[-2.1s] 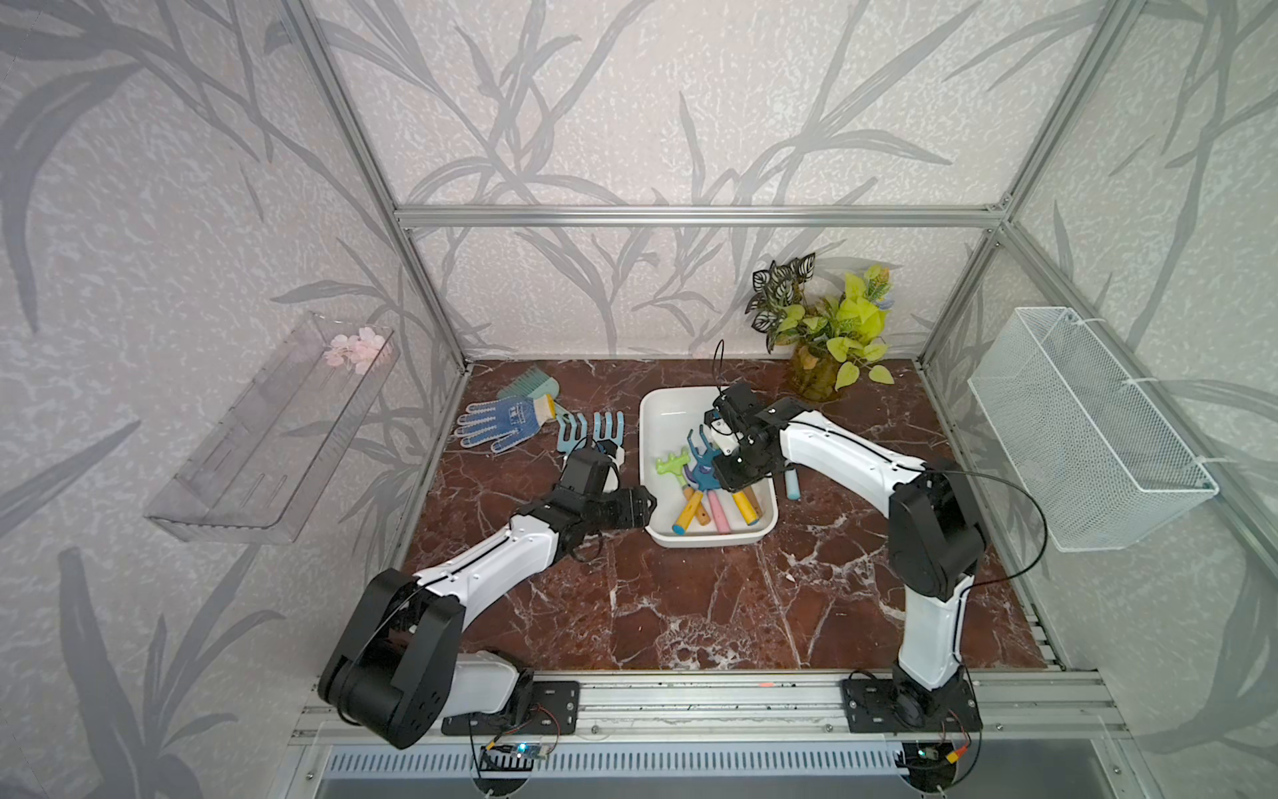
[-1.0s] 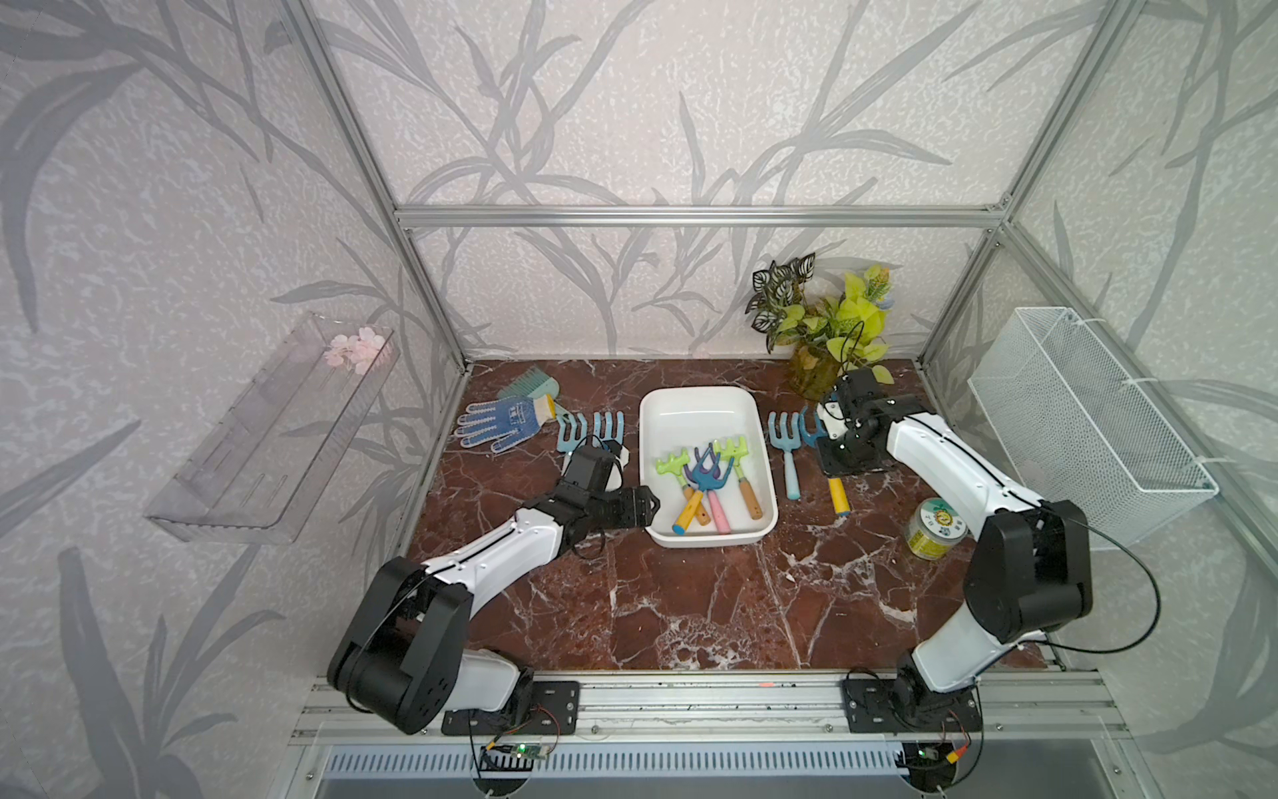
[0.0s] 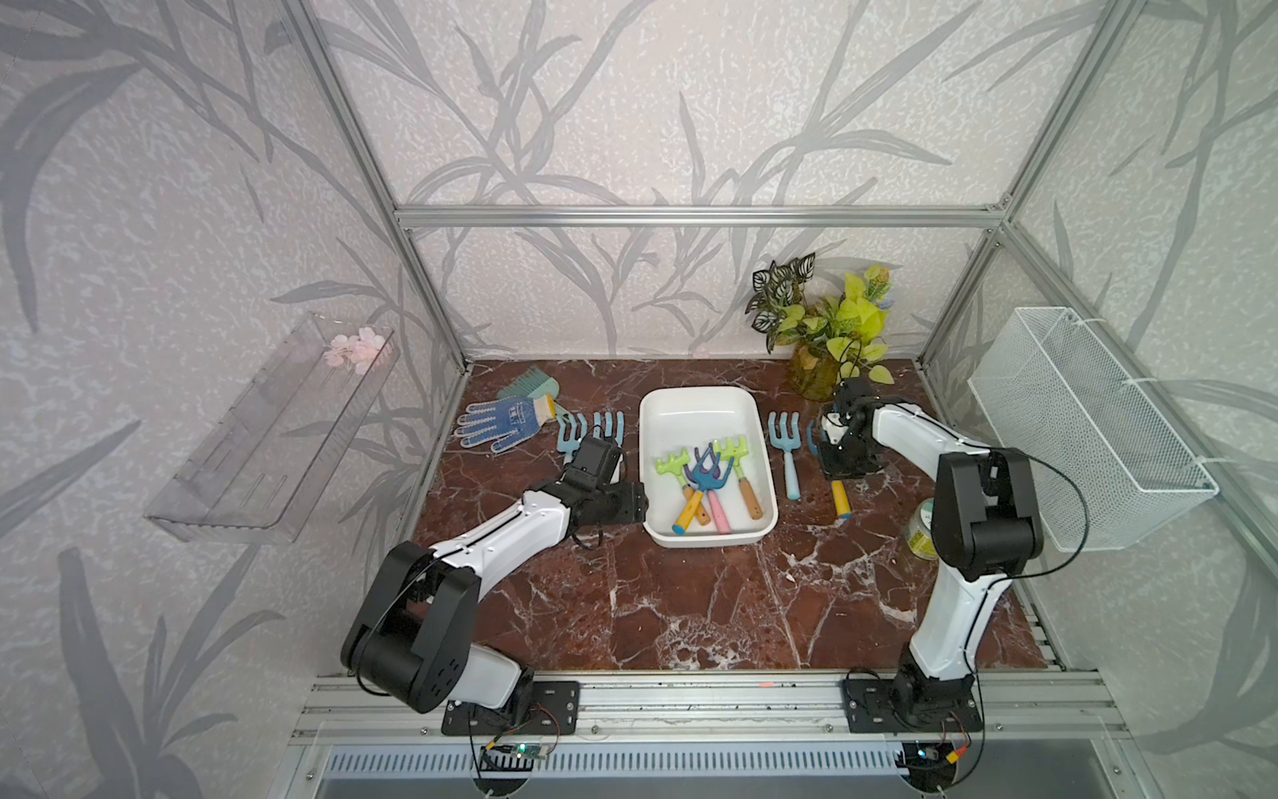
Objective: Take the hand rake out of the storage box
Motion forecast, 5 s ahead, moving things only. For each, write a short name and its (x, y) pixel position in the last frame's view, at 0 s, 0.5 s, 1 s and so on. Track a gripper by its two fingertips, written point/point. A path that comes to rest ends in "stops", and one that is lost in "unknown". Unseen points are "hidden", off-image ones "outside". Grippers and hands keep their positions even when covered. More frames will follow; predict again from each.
robot's left gripper: (609, 506)/(645, 504) (605, 505)/(641, 501) (608, 505)/(643, 502) (609, 503)/(644, 501) (611, 493)/(646, 490) (613, 493)/(648, 491) (617, 487)/(654, 486) (645, 474)/(686, 483) (654, 478)/(700, 491) (669, 466)/(705, 478) (683, 485)/(712, 499)
robot's right gripper: (828, 477)/(838, 477) (828, 467)/(838, 467) (822, 467)/(837, 467) (821, 465)/(838, 465) (824, 465)/(834, 465) (820, 455)/(830, 455) (815, 461)/(853, 459) (796, 474)/(841, 473) (777, 486)/(821, 483) stops

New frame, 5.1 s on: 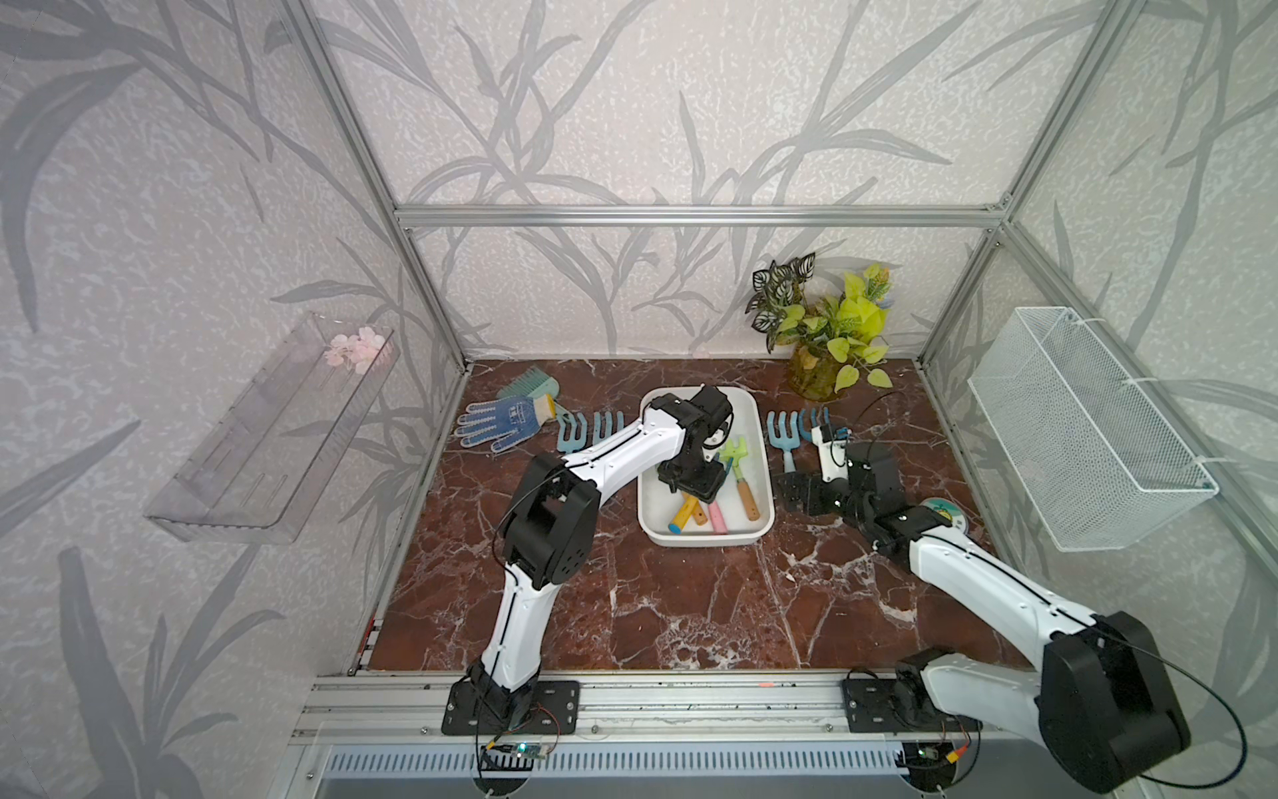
blue hand rake with yellow handle: (697, 487) (697, 487) (697, 487) (697, 487) (692, 481) (667, 484) (613, 517) (581, 538) (565, 540) (567, 548) (569, 554)
robot's left gripper: (684, 486)/(712, 499) (683, 494)/(707, 505) (687, 498)/(703, 506) (691, 498)/(700, 502) (692, 487)/(700, 491) (664, 486)/(673, 490) (603, 514)/(614, 516) (569, 534)/(579, 535) (559, 541)/(570, 541) (561, 552)/(571, 552) (564, 559)/(574, 559)

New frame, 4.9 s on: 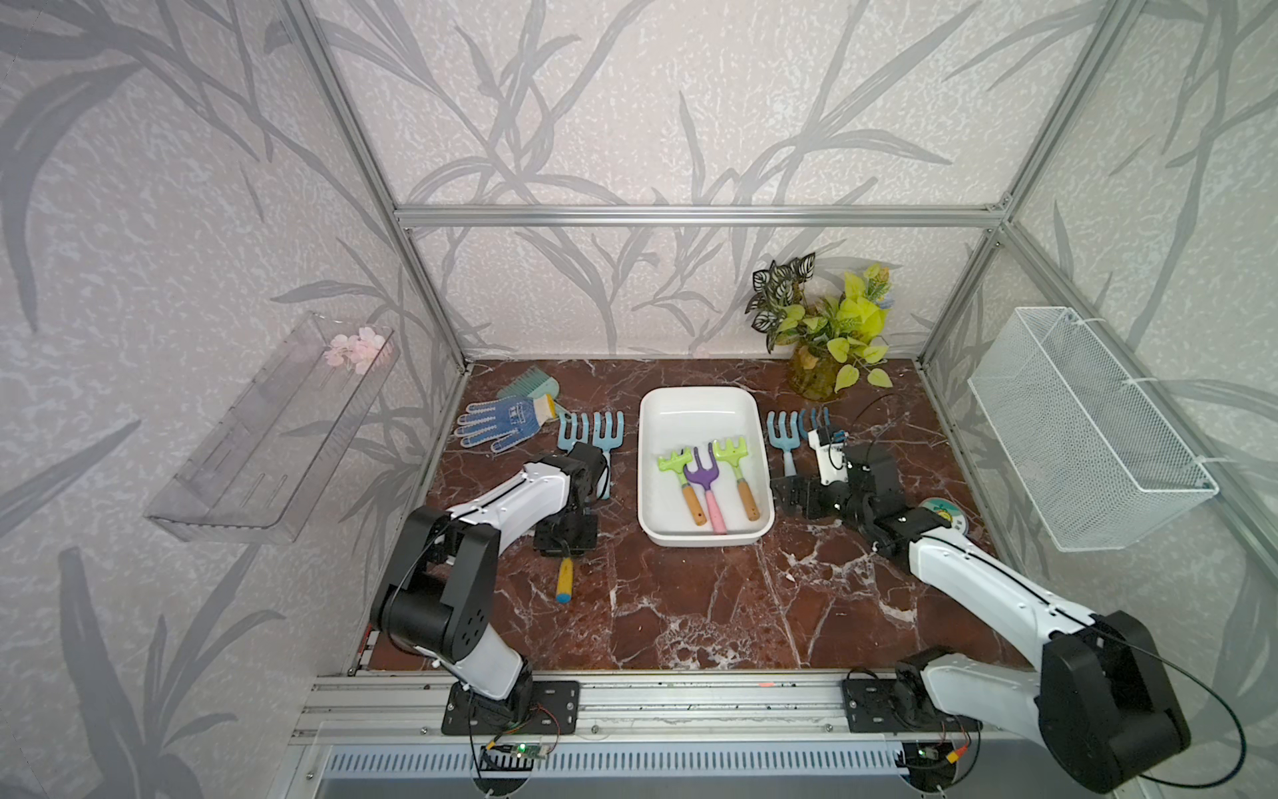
robot's left gripper: (564, 559)/(574, 559) (550, 561)/(581, 561) (545, 560)/(576, 559) (537, 561)/(568, 559) (551, 530)/(583, 526) (597, 483)/(626, 480) (633, 480)/(663, 479) (646, 491)/(676, 494) (604, 511)/(637, 513) (591, 511)/(635, 511) (586, 510)/(636, 509)
robot's right gripper: (771, 483)/(812, 478) (771, 483)/(812, 478) (771, 484)/(812, 478) (771, 483)/(812, 478) (771, 484)/(812, 478) (766, 481)/(803, 475) (749, 486)/(781, 476) (741, 486)/(768, 476) (695, 498)/(720, 484) (676, 497)/(702, 483) (671, 501)/(693, 490)

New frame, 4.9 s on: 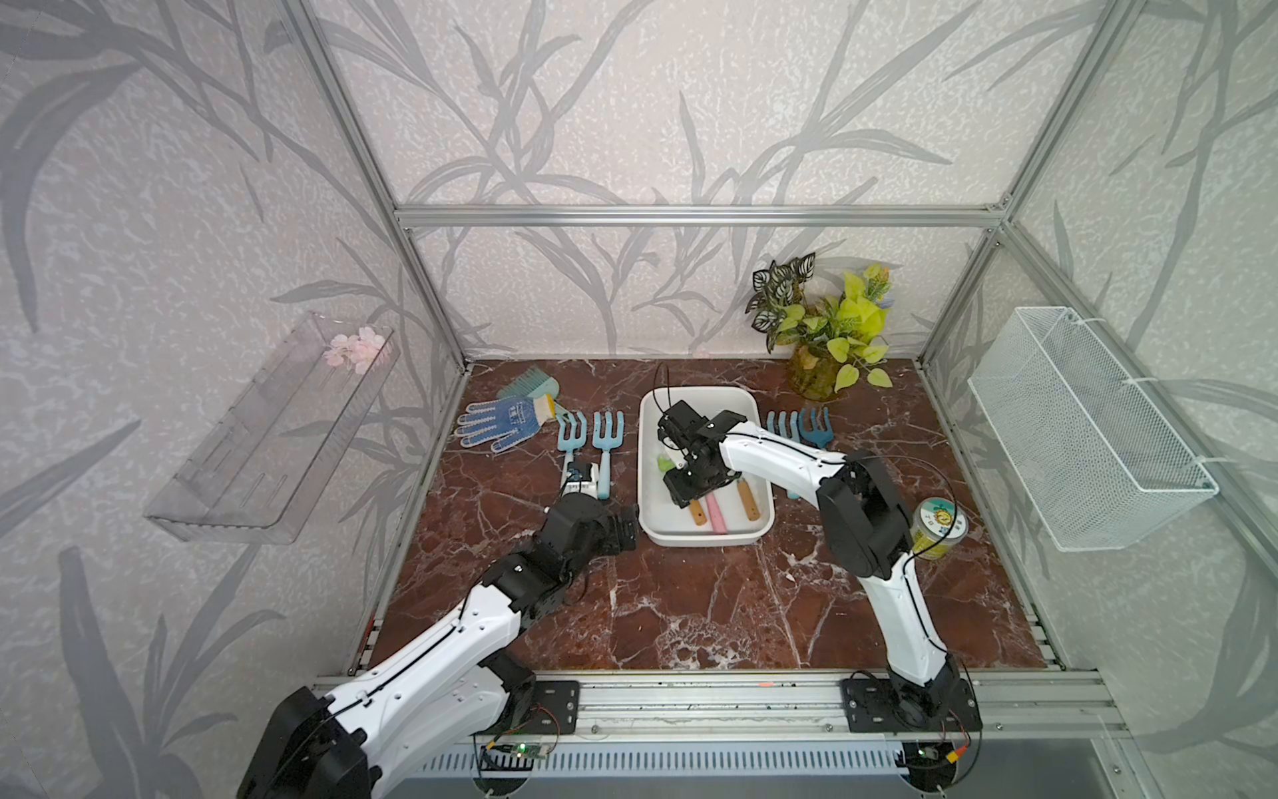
green hand rake with wooden handle: (683, 487) (679, 489) (690, 473) (701, 457) (801, 463) (841, 507) (852, 532) (847, 537) (847, 543) stops
robot's right gripper: (672, 502)/(695, 490) (673, 500)/(688, 493) (676, 497)/(687, 492) (697, 464)/(709, 460) (797, 470)/(810, 465) (840, 513)/(854, 508) (852, 540)/(866, 537) (847, 546)/(860, 543) (847, 553)/(860, 551) (845, 559)/(868, 556) (827, 521)/(868, 515)

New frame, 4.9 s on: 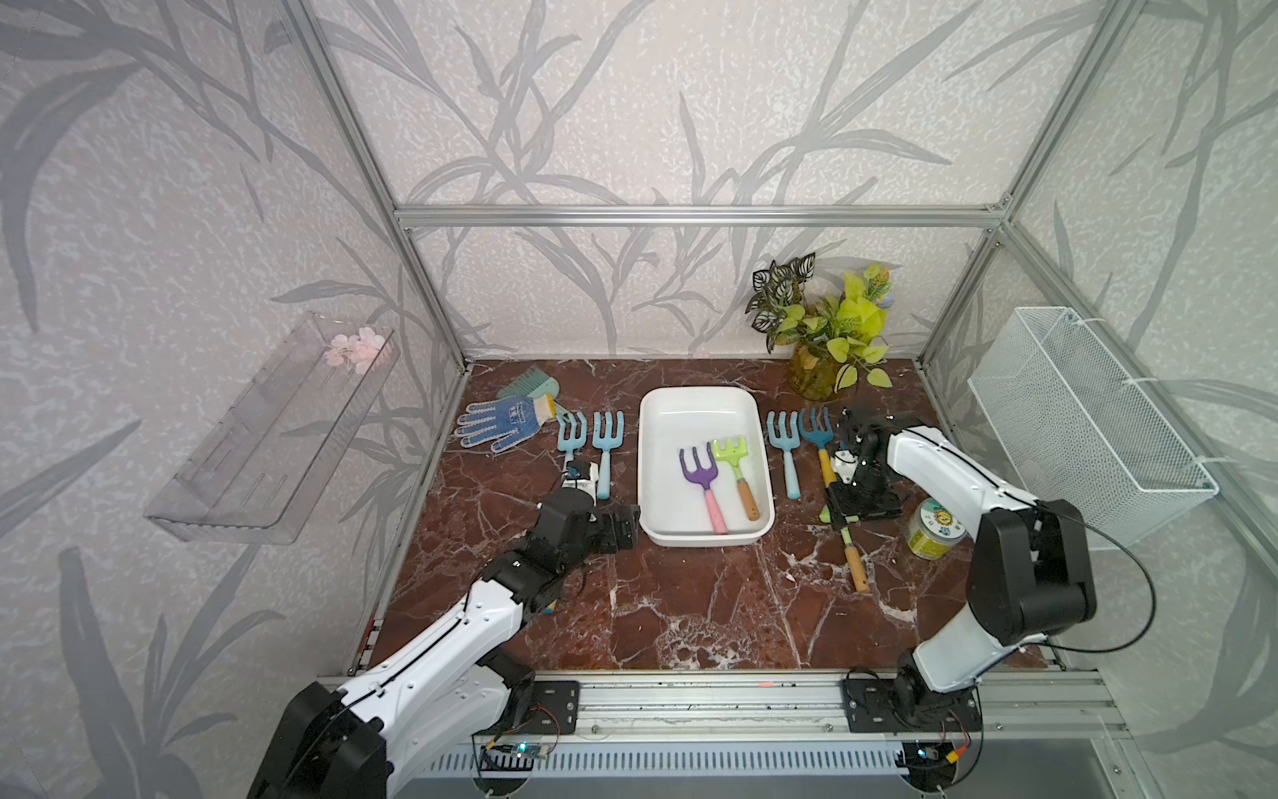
purple hand rake with pink handle: (705, 487) (705, 487) (705, 487) (705, 487) (705, 487) (705, 487) (705, 487) (702, 483) (694, 473) (671, 483) (637, 519)
robot's left gripper: (591, 512)/(637, 510) (605, 498)/(652, 498) (643, 468)/(690, 471) (682, 484)/(725, 486) (698, 492)/(735, 494) (697, 502)/(722, 503) (698, 501)/(710, 502) (694, 497)/(704, 498) (691, 474)/(701, 475) (662, 485)/(672, 487) (622, 532)/(632, 534)
robot's right gripper: (834, 529)/(870, 524) (779, 499)/(826, 494) (767, 475)/(810, 471) stops

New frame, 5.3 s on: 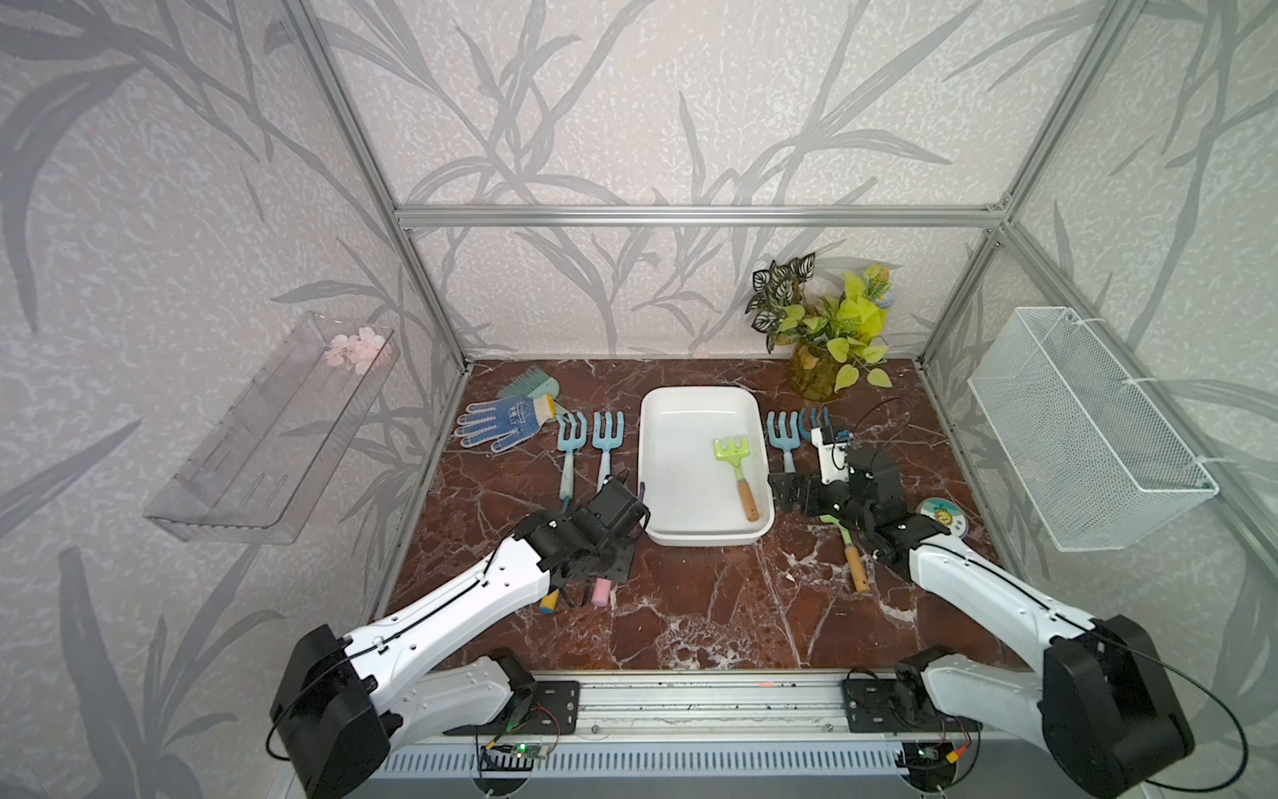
robot's left gripper: (607, 553)/(617, 555) (603, 562)/(613, 563) (601, 570)/(611, 570) (598, 573)/(608, 573) (587, 571)/(616, 571) (586, 541)/(634, 541) (597, 519)/(647, 521) stops
robot's right gripper: (770, 477)/(812, 472) (769, 475)/(811, 471) (769, 475)/(810, 470) (769, 475)/(810, 471) (769, 475)/(810, 471) (774, 470)/(817, 469) (759, 460)/(801, 452) (733, 469)/(778, 453) (722, 484)/(764, 464) (718, 488)/(757, 468) (713, 494)/(748, 475)

